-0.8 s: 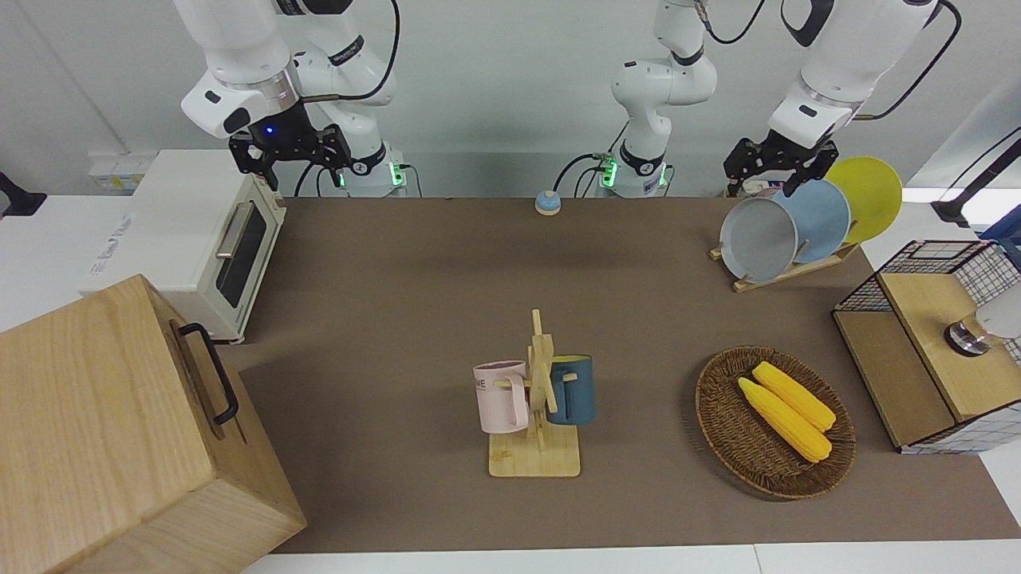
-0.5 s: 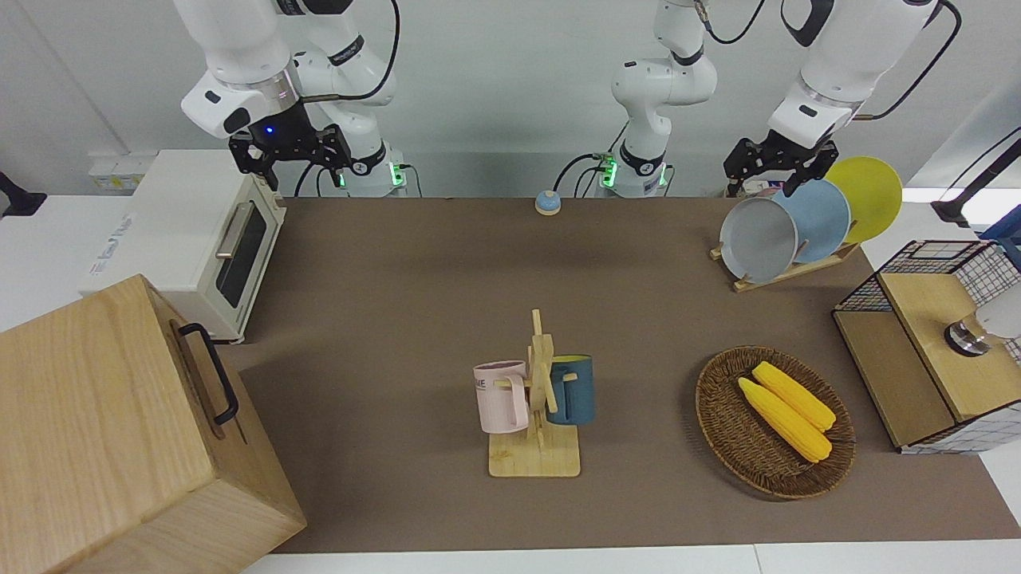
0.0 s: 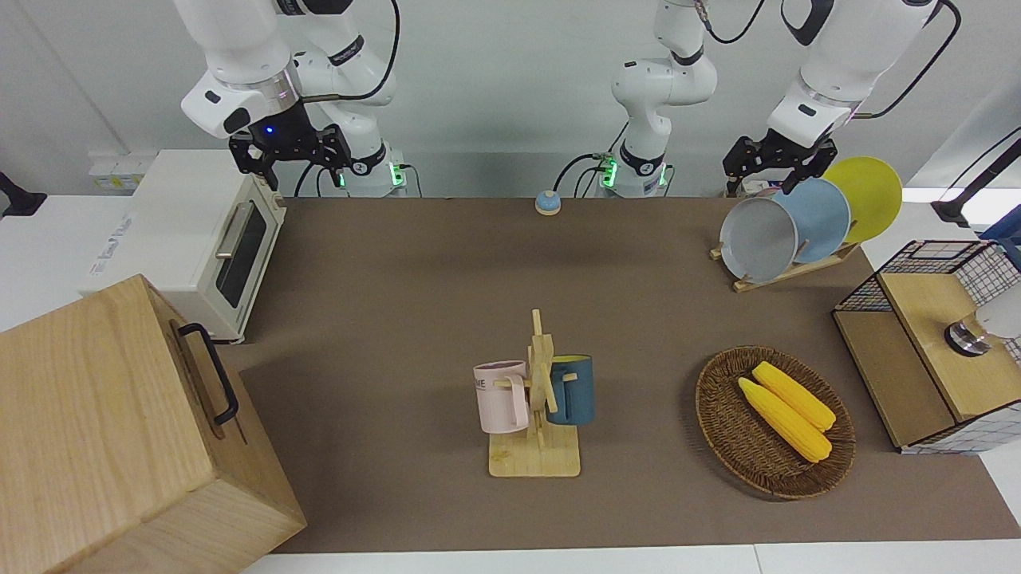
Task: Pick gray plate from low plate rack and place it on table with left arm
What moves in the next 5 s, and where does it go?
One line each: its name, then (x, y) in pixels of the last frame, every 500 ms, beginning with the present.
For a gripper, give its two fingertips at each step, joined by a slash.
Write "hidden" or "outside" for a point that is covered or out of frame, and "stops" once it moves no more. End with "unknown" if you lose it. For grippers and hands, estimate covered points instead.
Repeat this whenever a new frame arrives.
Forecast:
gray plate: (758, 239) (758, 239) (758, 239) (758, 239) (758, 239) (758, 239) (758, 239) (762, 235) (771, 220) (760, 214) (714, 221)
robot's left gripper: (733, 189)/(783, 190) (730, 169)/(779, 169) (730, 181)/(776, 179) (754, 193)/(797, 186) (763, 211)/(803, 201) (761, 219)/(798, 210) (777, 222)/(787, 219) (780, 222)/(786, 221) (796, 195)/(802, 193) (790, 192)/(796, 190) (738, 206)/(744, 206)

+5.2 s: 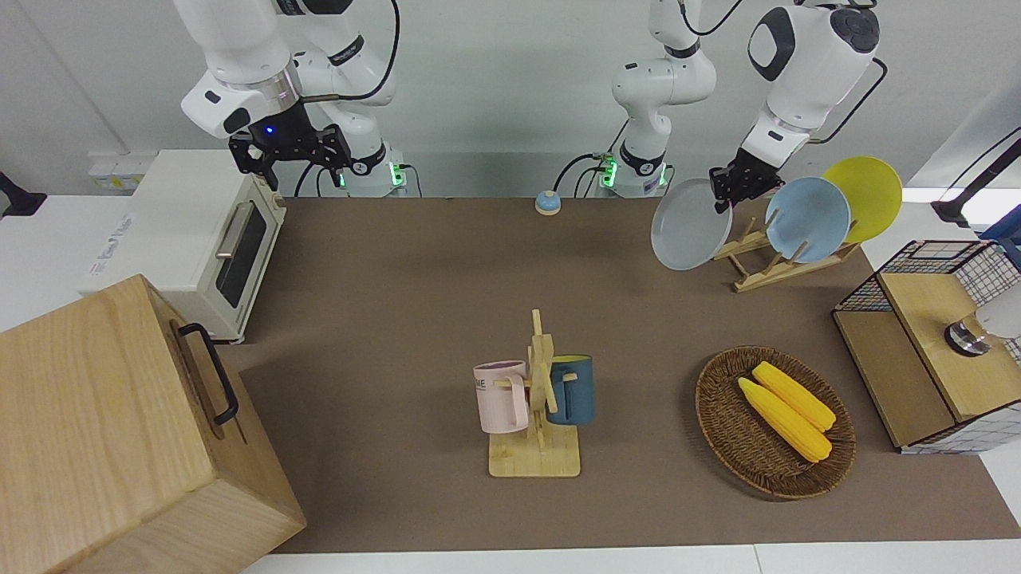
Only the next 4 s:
gray plate: (691, 225) (668, 229) (659, 244) (652, 253) (646, 262) (645, 267) stops
robot's left gripper: (718, 210)/(724, 210) (699, 222)/(704, 223) (689, 239)/(694, 240) (678, 250)/(683, 251) (672, 250)/(688, 255) (670, 248)/(698, 256) (689, 243)/(726, 250) (724, 211)/(770, 216) (730, 191)/(781, 195)

